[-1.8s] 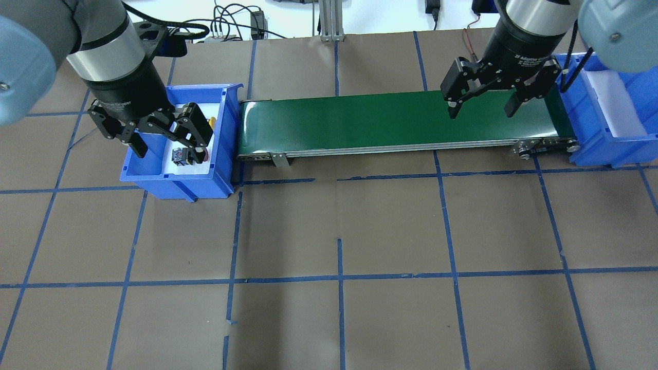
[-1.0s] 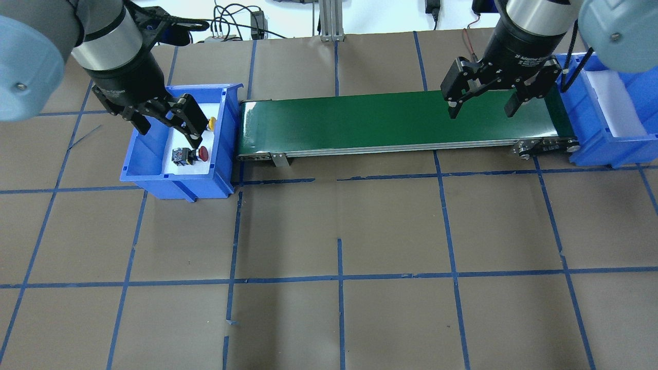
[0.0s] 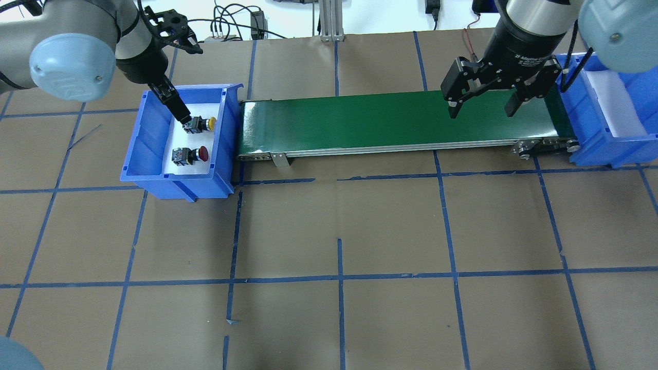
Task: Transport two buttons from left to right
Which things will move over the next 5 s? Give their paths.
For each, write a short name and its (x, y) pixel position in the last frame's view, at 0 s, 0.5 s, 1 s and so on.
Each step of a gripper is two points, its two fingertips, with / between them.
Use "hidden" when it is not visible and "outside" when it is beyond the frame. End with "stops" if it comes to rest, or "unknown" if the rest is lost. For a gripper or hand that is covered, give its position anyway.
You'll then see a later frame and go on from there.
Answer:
red-capped push button: (190, 155) (190, 155) (190, 151) (189, 146) (188, 141) (214, 129) (245, 116) (268, 111) (277, 118) (280, 118) (284, 118)
robot's left gripper: (162, 94)/(179, 123) (179, 120)/(183, 147) (187, 137)/(190, 161) (191, 144)/(192, 166) (187, 136)/(190, 148) (183, 101)/(196, 109) (231, 90)/(248, 93) (264, 112)/(281, 111) (266, 115)/(286, 114) (235, 91)/(273, 92) (189, 70)/(221, 87)

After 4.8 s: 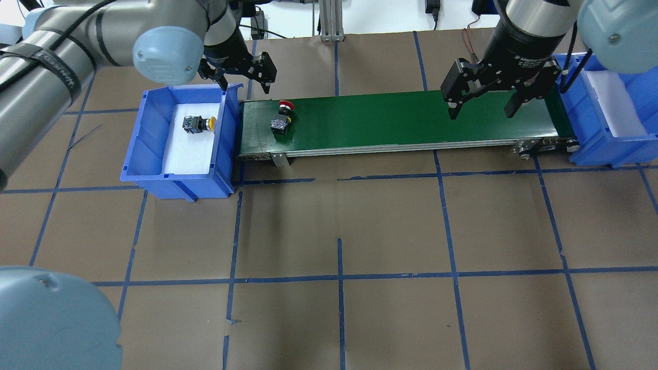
red-capped push button: (282, 118) (288, 118) (295, 117) (301, 117) (307, 116) (312, 116) (317, 115) (323, 115) (330, 115) (335, 114) (341, 114)
yellow-capped push button: (199, 124) (199, 124) (199, 124) (197, 120) (193, 113) (187, 99) (180, 81) (216, 90) (261, 111) (264, 117) (270, 116)
robot's left gripper: (203, 75)/(239, 85) (173, 72)/(192, 98) (185, 98)/(186, 127) (195, 110)/(194, 137) (191, 112)/(193, 127) (168, 94)/(178, 104) (178, 87)/(195, 91) (232, 99)/(249, 100) (253, 115)/(269, 115) (244, 115)/(270, 113) (196, 97)/(241, 96)
robot's right gripper: (454, 116)/(505, 115) (453, 117)/(505, 116) (453, 117)/(505, 116) (453, 117)/(505, 115) (453, 116)/(505, 115) (454, 116)/(506, 114) (457, 104)/(511, 102) stops

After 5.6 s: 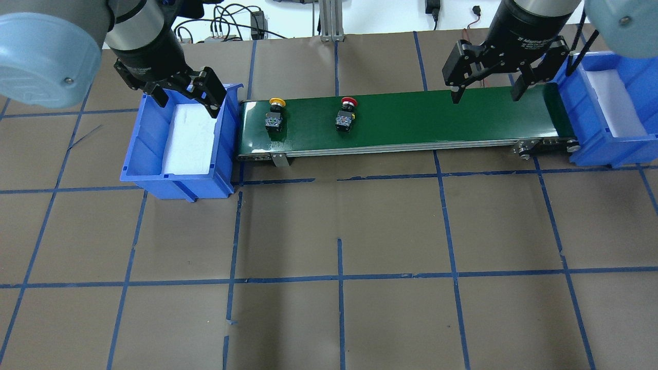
red-capped push button: (347, 114) (352, 114) (357, 113) (363, 113) (368, 113) (374, 112) (379, 112) (384, 112) (389, 111) (396, 111) (401, 111)
yellow-capped push button: (275, 115) (280, 115) (286, 114) (291, 114) (296, 114) (302, 113) (307, 113) (312, 113) (317, 113) (324, 112) (329, 112)
robot's left gripper: (166, 111)/(213, 121) (154, 125)/(204, 126) stops
robot's right gripper: (455, 99)/(510, 97) (455, 97)/(510, 95) (454, 98)/(508, 96) (453, 99)/(507, 97) (454, 97)/(507, 95) (454, 98)/(507, 96) (455, 99)/(507, 97) (451, 104)/(501, 102) (423, 109)/(468, 109) (416, 119)/(458, 118) (416, 121)/(458, 120)

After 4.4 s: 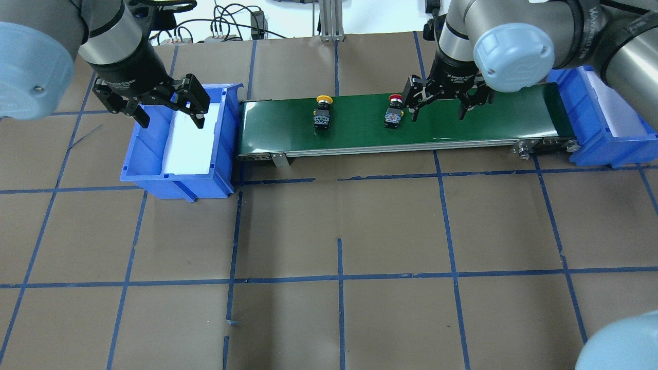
red-capped push button: (395, 111) (400, 111) (405, 111) (409, 111) (414, 110) (419, 110) (424, 110) (431, 110) (437, 109) (445, 106) (464, 92)
yellow-capped push button: (323, 112) (328, 112) (333, 112) (337, 111) (342, 111) (347, 111) (352, 111) (359, 110) (365, 110) (370, 109) (374, 109)
robot's right gripper: (416, 118)/(459, 117) (416, 121)/(458, 120) (417, 119)/(458, 118) (417, 115)/(459, 113) (418, 113)/(460, 112) (421, 110)/(462, 108) (420, 114)/(458, 113) (418, 116)/(455, 115) (420, 117)/(453, 118) (435, 116)/(451, 116) (462, 93)/(479, 92)

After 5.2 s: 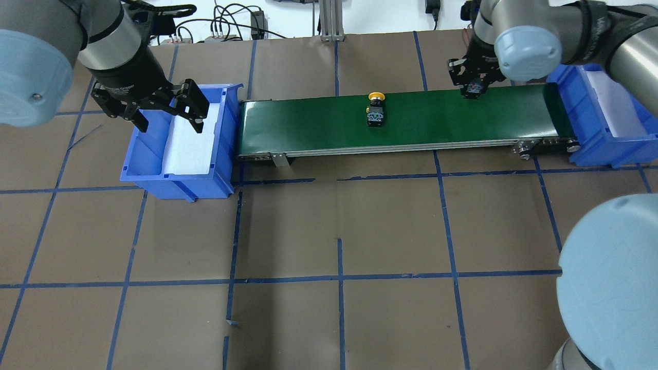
red-capped push button: (475, 83) (597, 74) (642, 80) (626, 101) (614, 113) (613, 115) (614, 116) (614, 116) (614, 116) hidden hidden
yellow-capped push button: (376, 109) (382, 109) (387, 108) (393, 108) (399, 108) (404, 108) (410, 107) (416, 107) (421, 107) (427, 107) (433, 106)
robot's right gripper: (500, 83)/(518, 81) (611, 80)/(631, 77) (643, 97)/outside (620, 114)/(636, 112) (615, 118)/(631, 115) (614, 106)/(645, 101) (581, 82)/(619, 74) (487, 91)/(524, 81) (433, 99)/(471, 93) (406, 115)/(442, 112) (422, 114)/(449, 110)

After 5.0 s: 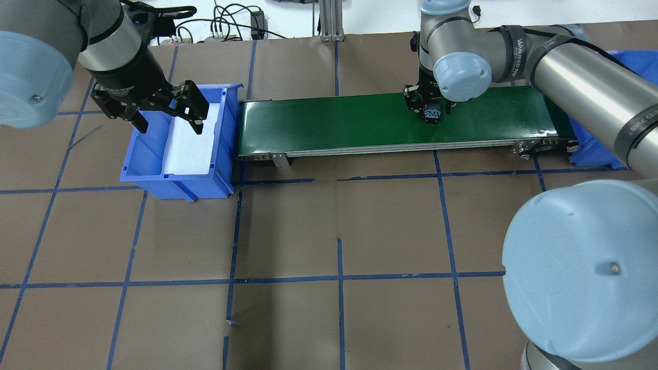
yellow-capped push button: (432, 107) (453, 97) (517, 83) (610, 68) (624, 95) (621, 101) (617, 104) (613, 106) (613, 110) (613, 112) hidden
robot's right gripper: (420, 115)/(450, 110) (441, 103)/(457, 99) (509, 88)/(526, 85) (606, 75)/(625, 71) (623, 103)/(639, 100) (622, 112)/(637, 110) (606, 109)/(621, 107) (604, 112)/(618, 110) (600, 112)/(625, 108) (600, 109)/(632, 104) (616, 90)/(653, 83)

